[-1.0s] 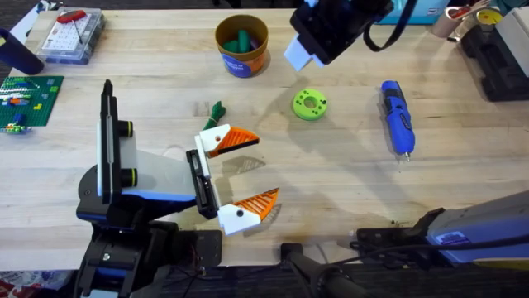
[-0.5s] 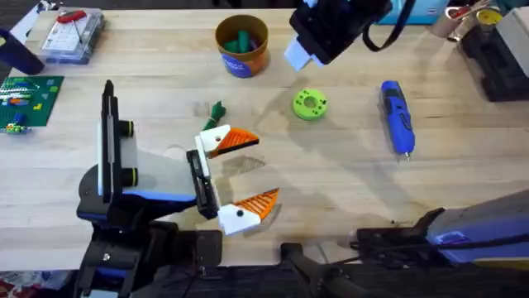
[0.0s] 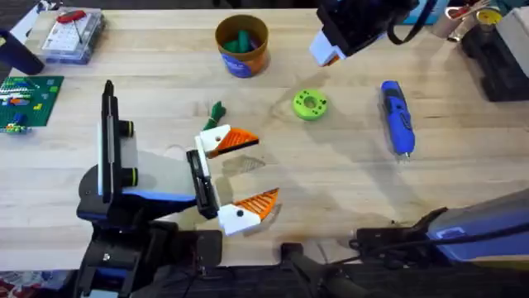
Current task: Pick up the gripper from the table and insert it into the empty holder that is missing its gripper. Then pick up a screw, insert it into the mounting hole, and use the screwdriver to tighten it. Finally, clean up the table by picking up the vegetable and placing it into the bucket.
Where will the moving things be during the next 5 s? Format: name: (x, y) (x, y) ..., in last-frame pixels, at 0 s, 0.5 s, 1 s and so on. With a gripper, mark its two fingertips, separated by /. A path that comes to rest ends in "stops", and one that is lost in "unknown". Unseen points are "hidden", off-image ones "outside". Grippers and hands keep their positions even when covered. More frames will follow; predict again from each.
robot's right gripper: (326, 63)/(326, 63) (350, 72)/(350, 72) (339, 88)/(367, 78) (330, 80)/(377, 67) (318, 86)/(356, 77) (314, 101)/(346, 95) (314, 103)/(342, 98) (319, 103)/(337, 99) (320, 100)/(333, 98) (322, 103)/(329, 101) (323, 103)/(329, 102)

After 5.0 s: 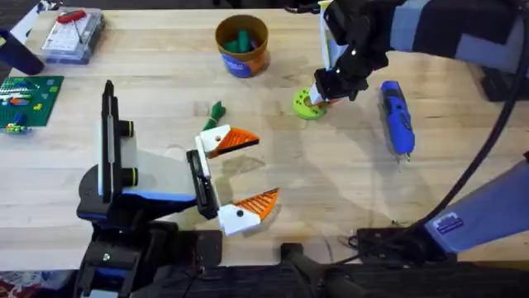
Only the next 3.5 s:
small black screw: (321, 102) (321, 102) (321, 102) (320, 102) (320, 102) (319, 102) (341, 73) (354, 56)
robot's right gripper: (323, 103)/(329, 102) (323, 101)/(329, 100) (322, 98)/(327, 97) (323, 100)/(328, 99) (325, 100)/(325, 100) (325, 100)/(325, 100) (346, 76)/(346, 76) (355, 44)/(355, 44)

